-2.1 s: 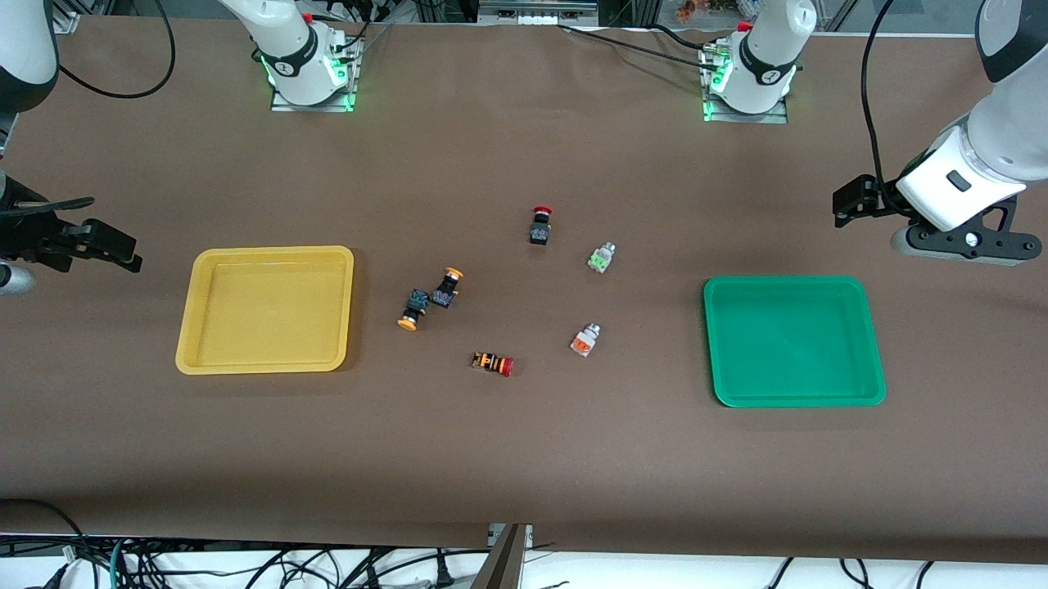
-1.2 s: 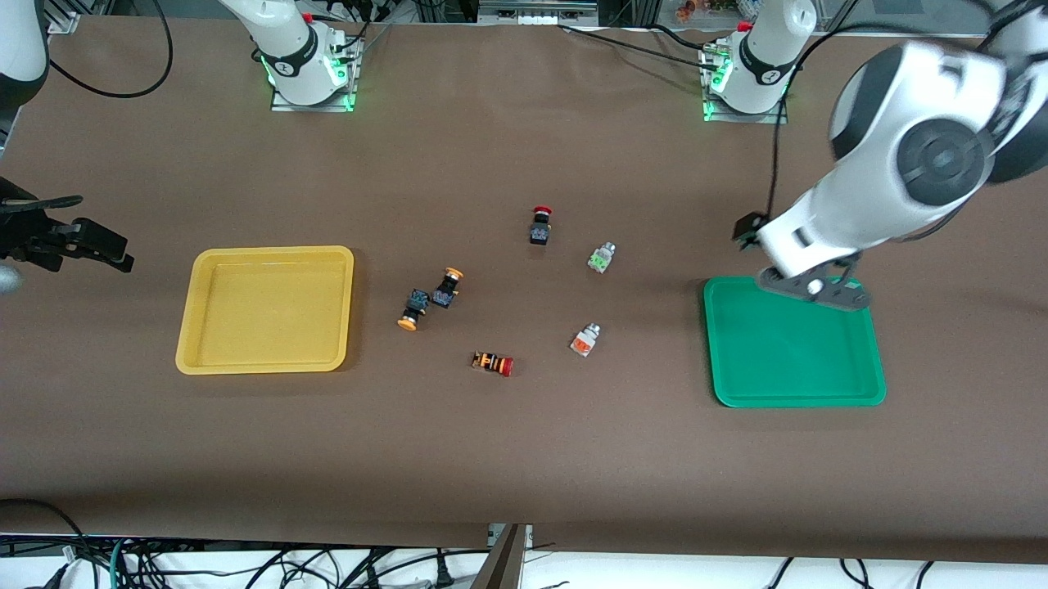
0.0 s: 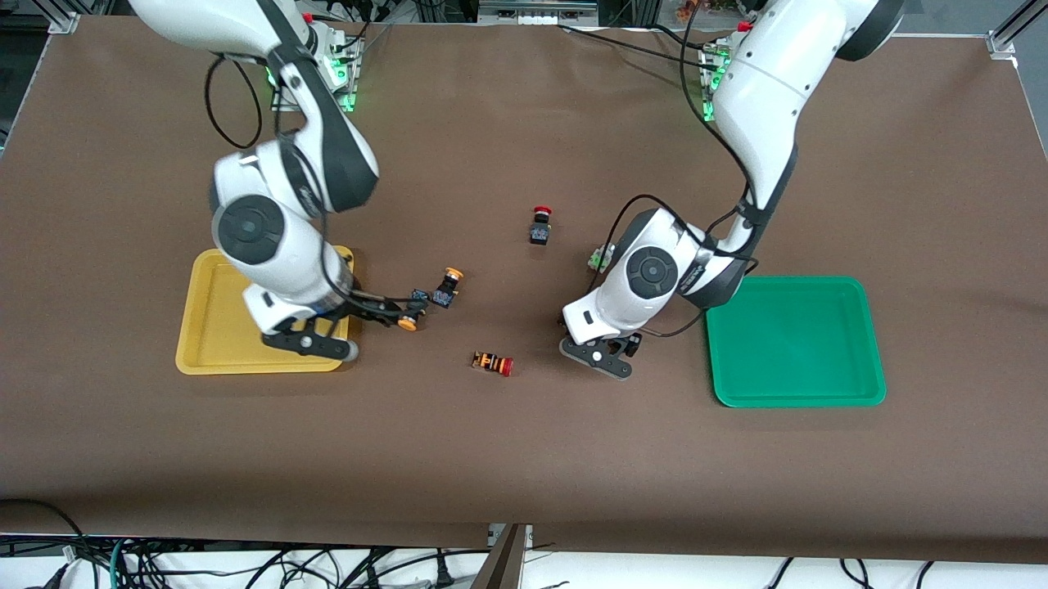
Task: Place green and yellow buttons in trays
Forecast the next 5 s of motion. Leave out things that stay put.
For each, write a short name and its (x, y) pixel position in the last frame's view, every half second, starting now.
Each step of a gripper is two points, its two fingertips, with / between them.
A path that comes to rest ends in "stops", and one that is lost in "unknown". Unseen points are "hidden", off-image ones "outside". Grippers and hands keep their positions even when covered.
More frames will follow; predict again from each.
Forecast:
yellow push button with black body: (413, 309) (413, 309) (413, 309) (413, 309) (413, 309) (405, 313) (347, 325) (272, 327) (247, 322) (229, 319) (229, 319)
robot's left gripper: (570, 332)/(610, 350) (565, 335)/(602, 355) (572, 340)/(589, 349) (604, 326)/(622, 335) (694, 331)/(714, 340) (730, 329)/(748, 338) (723, 326)/(754, 340) (666, 285)/(711, 301) (596, 263)/(636, 279) (580, 253)/(617, 268) (588, 258)/(609, 268)
robot's right gripper: (337, 313)/(387, 323) (387, 327)/(427, 342) (388, 325)/(424, 346) (396, 320)/(425, 338) (404, 324)/(418, 333) (402, 328)/(417, 337) (339, 348)/(357, 354) (247, 345)/(266, 346) (223, 334)/(244, 333) (219, 338)/(266, 336) (344, 306)/(387, 317)

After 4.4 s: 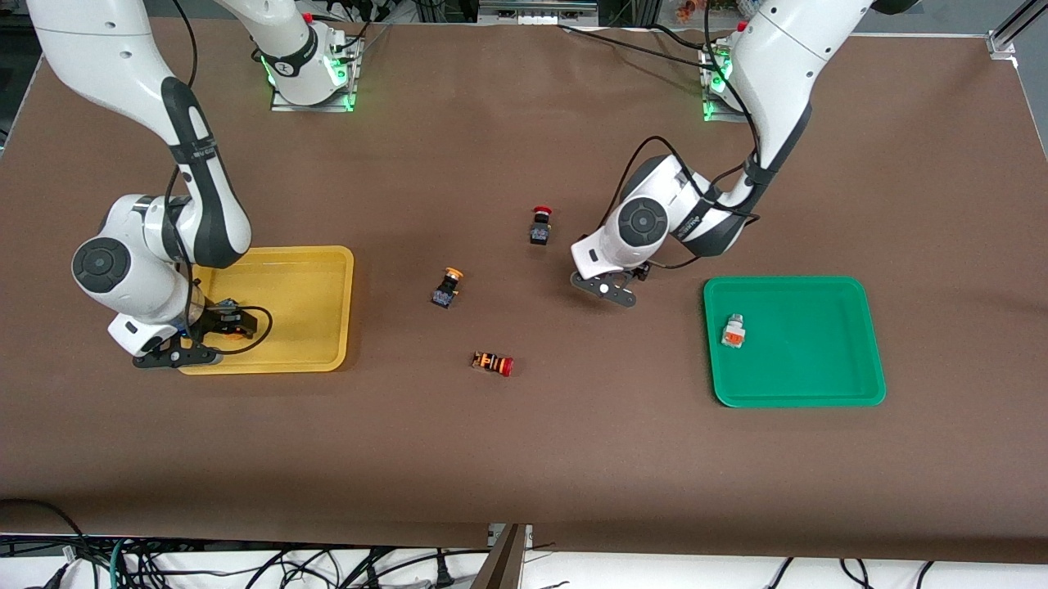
yellow push button with black body: (447, 288) (447, 288) (447, 288) (447, 288) (447, 289) (446, 297) (420, 316) (312, 334) (297, 328) stops
robot's left gripper: (587, 256)/(625, 272) (583, 255)/(613, 269) (604, 263)/(621, 270) (704, 290)/(724, 295) (764, 324)/(784, 330) (764, 332)/(804, 342) (806, 304)/(864, 311) (829, 267)/(897, 265) (835, 245)/(896, 235) (845, 216)/(910, 212) (845, 232)/(909, 227)
robot's right gripper: (204, 338)/(249, 335) (309, 318)/(353, 325) (388, 289)/(425, 309) (414, 292)/(446, 317) (440, 288)/(472, 309) (446, 296)/(464, 306) (415, 313)/(435, 321) (319, 335)/(342, 337) (281, 327)/(303, 327) (251, 326)/(295, 324) (169, 318)/(221, 315)

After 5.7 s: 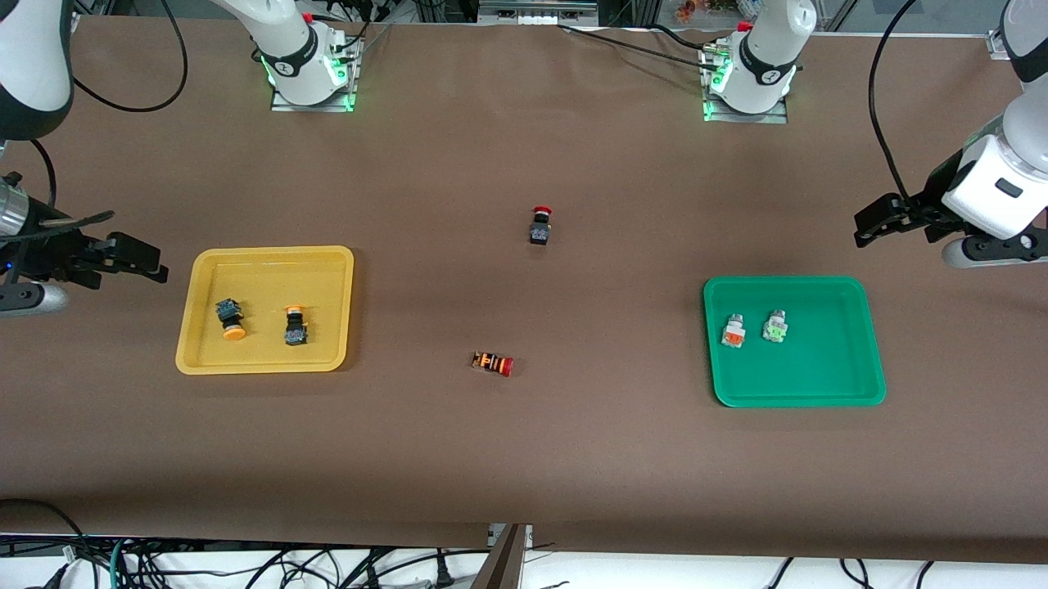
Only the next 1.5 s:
robot's right gripper: (102, 283)/(163, 277) (86, 277)/(147, 273) (62, 276)/(128, 276) (48, 243)/(114, 244)

